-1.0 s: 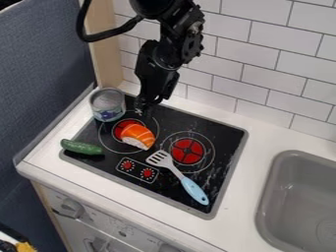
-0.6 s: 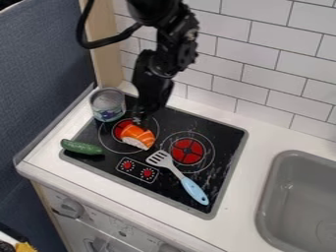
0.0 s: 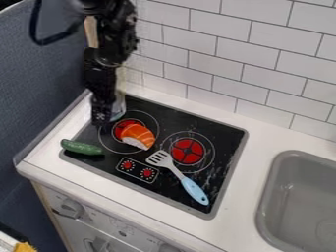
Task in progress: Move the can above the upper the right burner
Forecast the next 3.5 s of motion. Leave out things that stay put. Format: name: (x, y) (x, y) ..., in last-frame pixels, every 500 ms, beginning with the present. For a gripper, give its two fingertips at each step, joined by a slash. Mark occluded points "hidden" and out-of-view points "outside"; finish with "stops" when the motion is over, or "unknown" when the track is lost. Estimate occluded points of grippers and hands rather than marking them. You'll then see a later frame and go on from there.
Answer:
tin can with blue label: (108, 105) (108, 105) (108, 105) (108, 105) (116, 105) (136, 105) (164, 109) (186, 112)
black robot gripper: (99, 125)/(104, 123) (83, 122)/(88, 119) (81, 120)/(86, 118) (80, 121)/(85, 118) (91, 124)/(96, 120) (113, 124)/(118, 121) (139, 125)/(144, 121) (160, 126)/(165, 122)

